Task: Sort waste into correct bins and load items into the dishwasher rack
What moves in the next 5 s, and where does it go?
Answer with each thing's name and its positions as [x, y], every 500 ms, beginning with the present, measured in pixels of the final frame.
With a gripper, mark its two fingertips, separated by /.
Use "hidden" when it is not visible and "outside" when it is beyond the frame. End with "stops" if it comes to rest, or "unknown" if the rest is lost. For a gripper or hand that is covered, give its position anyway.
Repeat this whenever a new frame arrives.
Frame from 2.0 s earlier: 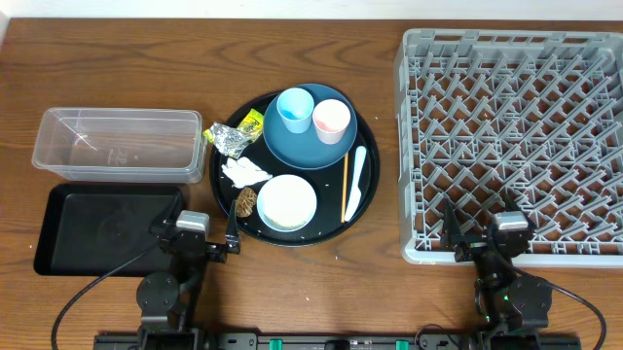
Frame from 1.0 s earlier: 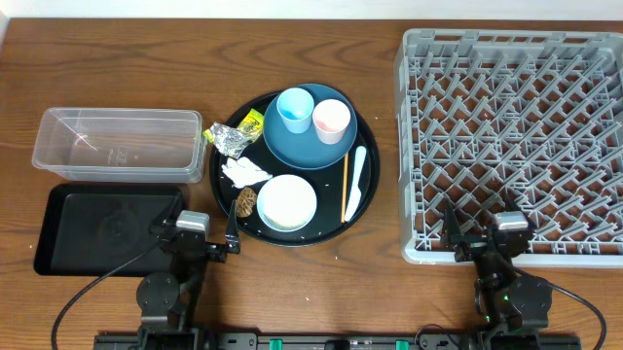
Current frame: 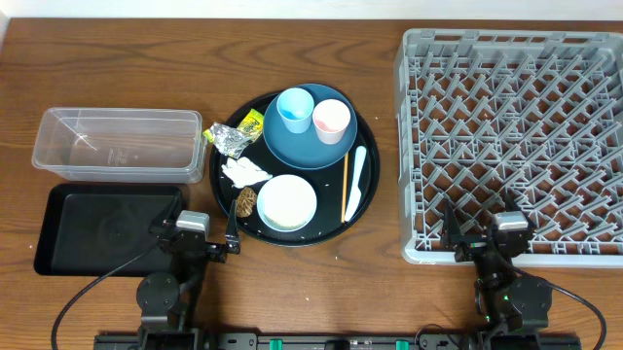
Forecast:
robot's left gripper: [182, 195]/[233, 203] [182, 195]/[233, 203] [182, 195]/[233, 203] [182, 195]/[233, 203] [182, 195]/[233, 203] [182, 195]/[233, 203] [182, 195]/[233, 203] [192, 188]/[243, 203] [190, 178]/[247, 207] [197, 152]/[249, 163] [223, 165]/[251, 155]

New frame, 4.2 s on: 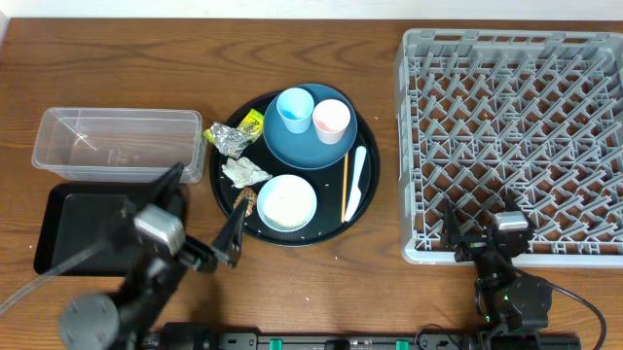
robot's left gripper: [185, 160]/[245, 191] [209, 156]/[256, 154] [211, 175]/[237, 162] [212, 190]/[236, 175] [223, 179]/[247, 169] [221, 177]/[244, 166] [229, 174]/[252, 163] [231, 185]/[253, 174] [231, 185]/[253, 175] [237, 186]/[247, 182] [235, 160]/[236, 160]

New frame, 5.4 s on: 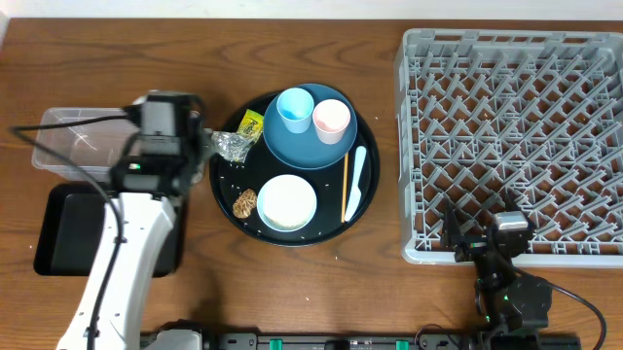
yellow and silver foil wrapper: [237, 137] [237, 137] [237, 137] [237, 137] [237, 137] [237, 137] [237, 137] [237, 137] [237, 137] [232, 127] [194, 100]
robot's left gripper: [179, 141]/[180, 140] [106, 139]/[107, 138] [90, 153]/[109, 126] [110, 117]/[128, 98] [218, 144]/[241, 134] [231, 160]/[253, 153] [231, 145]/[258, 140] [227, 145]/[257, 140] [233, 146]/[252, 142] [238, 139]/[239, 138] [197, 106]/[198, 106]

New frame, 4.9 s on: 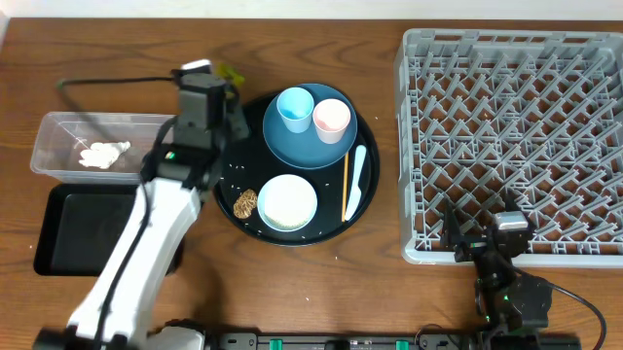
yellow and silver foil wrapper: [214, 93] [115, 126] [128, 138] [140, 150] [153, 158] [162, 158] stops
robot's left gripper: [213, 107]/[214, 106] [127, 144]/[127, 142] [135, 143]/[135, 141] [144, 145]/[143, 143] [143, 159]/[138, 136] [135, 104]/[137, 81] [202, 182]/[219, 165] [214, 193]/[239, 188] [233, 203]/[253, 199] [278, 210]/[298, 210] [298, 210]/[317, 211]

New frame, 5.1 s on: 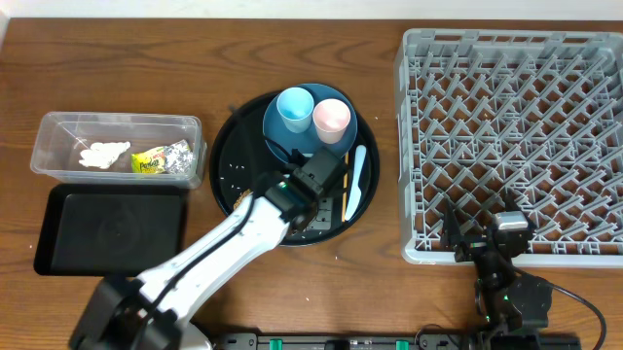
light blue bowl: hidden [286, 203] [286, 203] [286, 203] [284, 204] [281, 205] hidden hidden [130, 213] [105, 216] [88, 227]
white rice: hidden hidden hidden hidden hidden hidden hidden hidden [129, 216] [101, 223] [84, 234]
robot's left gripper: [299, 211]/[318, 212] [301, 214]/[320, 215] [303, 214]/[320, 215] [309, 214]/[314, 215] [309, 214]/[314, 214] [308, 214]/[309, 214] [288, 199]/[289, 199] [221, 183]/[222, 183] [150, 190]/[152, 189] [115, 192]/[116, 192] [92, 202]/[93, 201]

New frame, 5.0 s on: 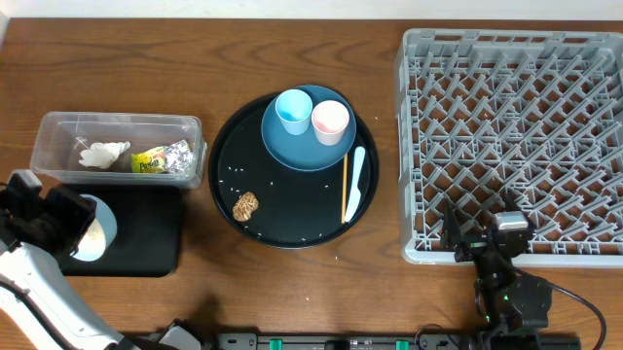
light blue bowl: [88, 227] [86, 218] [84, 209] [82, 200] [81, 198] [84, 200] [85, 201] [85, 201] [88, 197] [116, 174] [172, 155]
white rice: [84, 234] [91, 236] [98, 238] [104, 241] [109, 242] stops
robot's left gripper: [92, 202]/[93, 201] [103, 191]/[103, 190] [81, 185]/[81, 185] [76, 191]/[75, 190] [72, 191]/[72, 191] [73, 192]/[73, 192] [74, 193]/[74, 193] [75, 192]/[75, 192] [80, 189]/[79, 188] [108, 167]/[108, 167] [177, 148]/[177, 148]

